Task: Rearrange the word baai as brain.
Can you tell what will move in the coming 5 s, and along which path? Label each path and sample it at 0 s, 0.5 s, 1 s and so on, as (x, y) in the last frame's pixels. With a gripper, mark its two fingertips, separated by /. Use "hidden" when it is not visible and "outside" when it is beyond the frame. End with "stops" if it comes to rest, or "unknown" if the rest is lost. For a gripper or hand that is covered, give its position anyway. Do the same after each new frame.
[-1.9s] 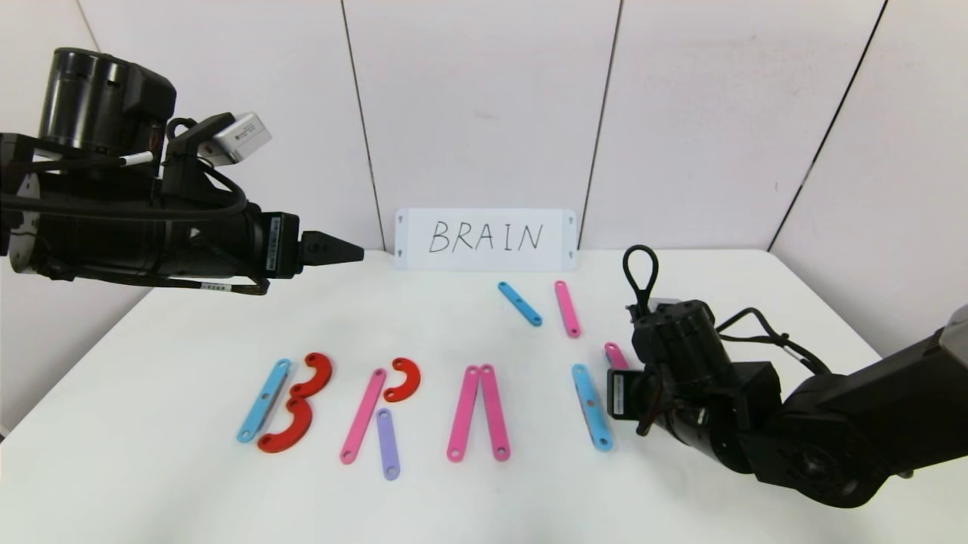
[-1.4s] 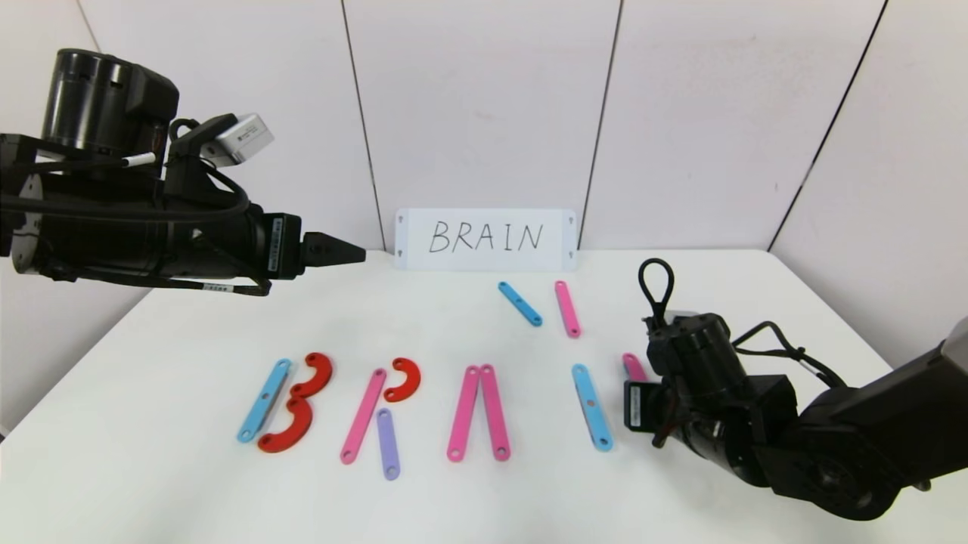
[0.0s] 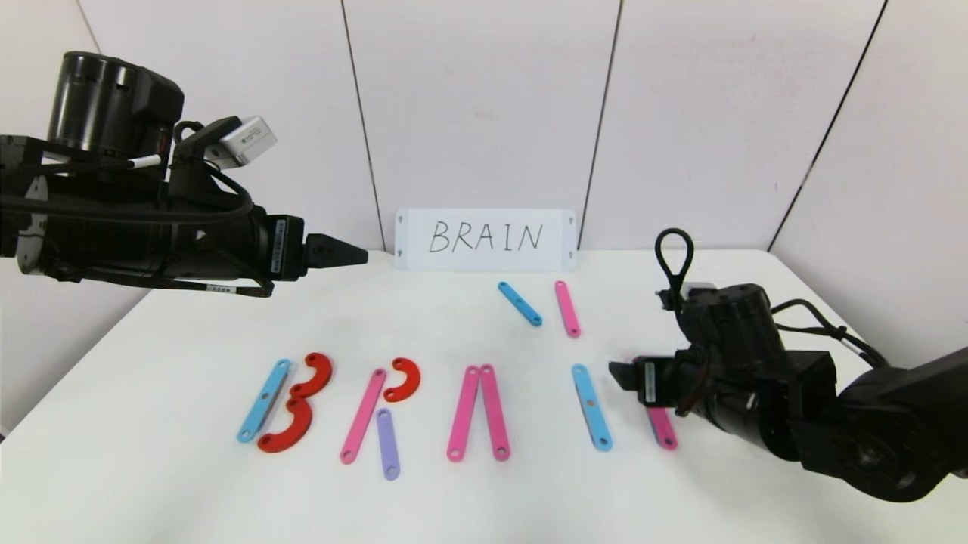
blue strip: (520, 304) (520, 304) (520, 304) (520, 304) (520, 304) (522, 303) (526, 297) (544, 284) (609, 314) (669, 352) (687, 371)
robot's right gripper: (621, 364)/(692, 365) (577, 299)/(639, 287) (523, 290)/(577, 275) (505, 303)/(555, 286) (503, 311)/(551, 294) (517, 307)/(538, 300) (525, 303)/(532, 301) (544, 283)/(551, 280) (617, 312)/(625, 310) (679, 359)/(687, 357) (698, 378)/(706, 376)

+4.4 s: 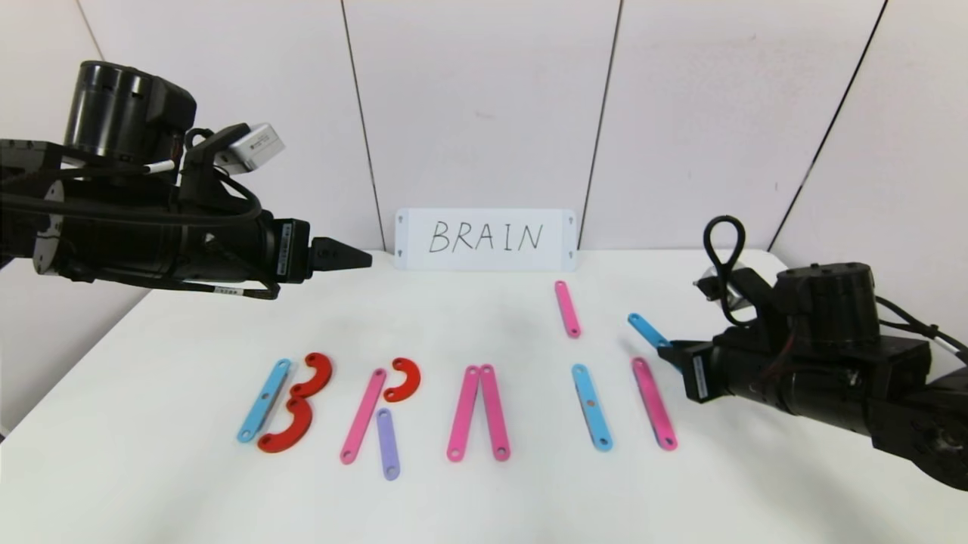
blue strip: (665, 348) (683, 367) (695, 385) (696, 398) stops
robot's right gripper: (669, 349)/(677, 347) (697, 373)/(705, 371) (694, 385)/(702, 383) (698, 397)/(705, 395) (700, 398)/(707, 395) (694, 394)/(701, 391) (694, 396)/(702, 392) (681, 397)/(719, 380) (652, 360)/(703, 340) (586, 309)/(644, 296) (548, 305)/(603, 295)

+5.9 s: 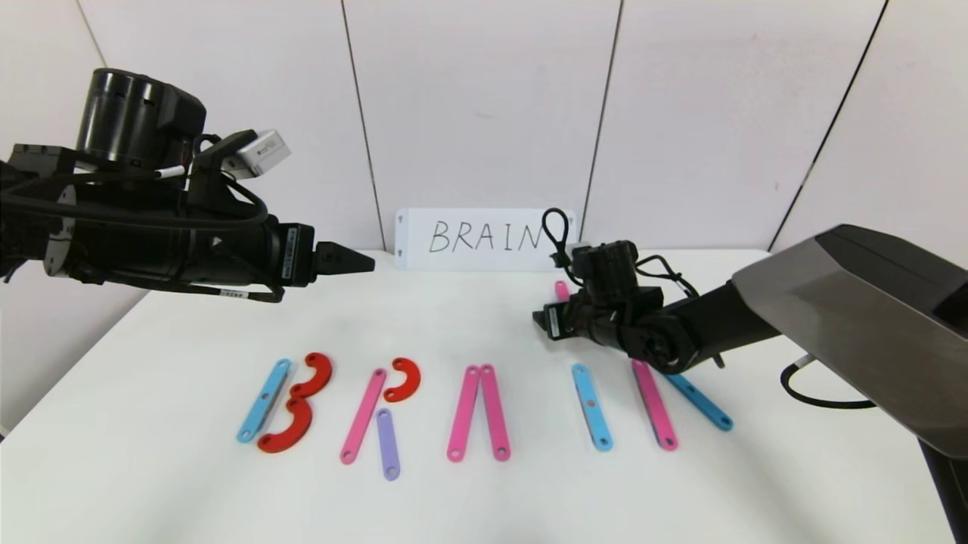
pink strip: (567, 308) (562, 307) (575, 302) (636, 326) (697, 349) (724, 368) (727, 382) stops
robot's right gripper: (542, 312)/(583, 304) (561, 309)/(569, 307) (573, 303)/(581, 301) (648, 310)/(657, 309) (712, 342)/(722, 343) (722, 367)/(732, 367) (724, 380)/(734, 381) (718, 377)/(733, 378) (697, 378)/(755, 382) (687, 371)/(752, 376) (675, 371)/(737, 375)

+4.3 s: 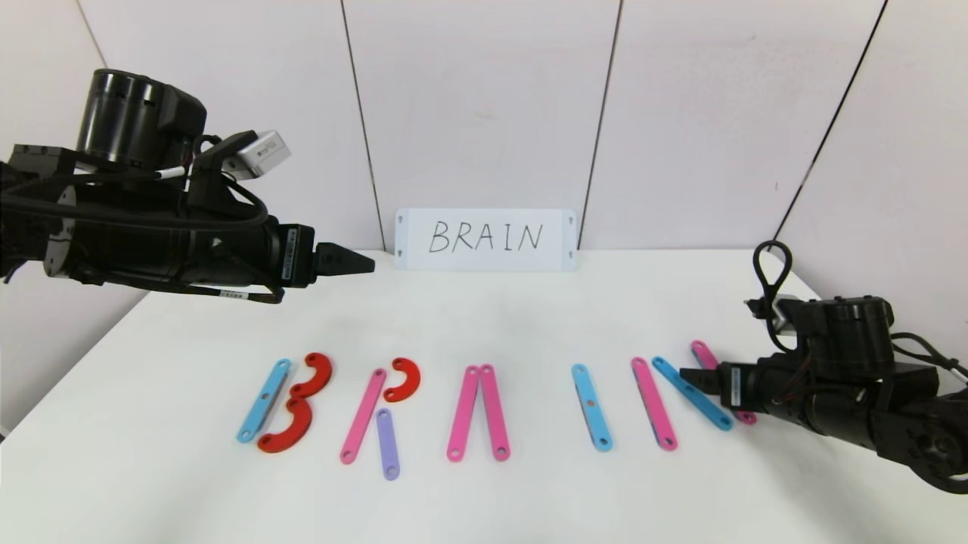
robot's right gripper: (690, 372)/(757, 377) (681, 371)/(744, 375) (670, 373)/(731, 377) (661, 382)/(722, 386) (660, 388)/(722, 391) (658, 360)/(720, 363) (644, 328)/(701, 329) (635, 329)/(689, 330) (634, 338)/(688, 340) (636, 346)/(692, 347) (637, 338)/(693, 338)

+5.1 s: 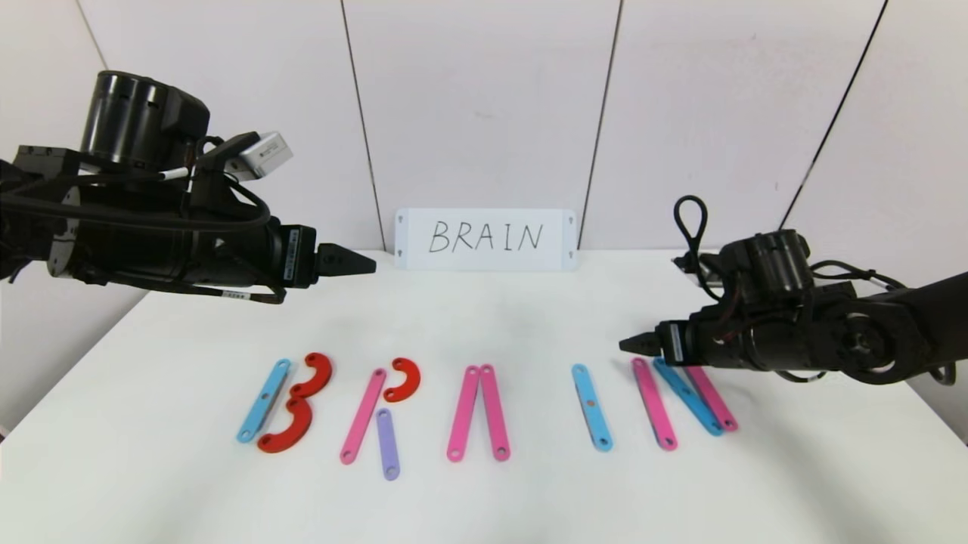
robot's left gripper: (305, 264)/(367, 266) (305, 264)/(368, 266) (305, 264)/(367, 266) (305, 264)/(368, 266) (305, 264)/(367, 266) (305, 264)/(368, 266) (303, 262)/(366, 265) (280, 269)/(348, 277) (165, 337)/(236, 381) outside/(24, 507) outside
robot's right gripper: (630, 343)/(687, 341) (622, 358)/(679, 354) (621, 363)/(677, 360) (620, 365)/(676, 363) (615, 367)/(671, 365) (615, 364)/(672, 362) (638, 335)/(699, 333) (739, 339)/(808, 335) (915, 429)/outside outside outside

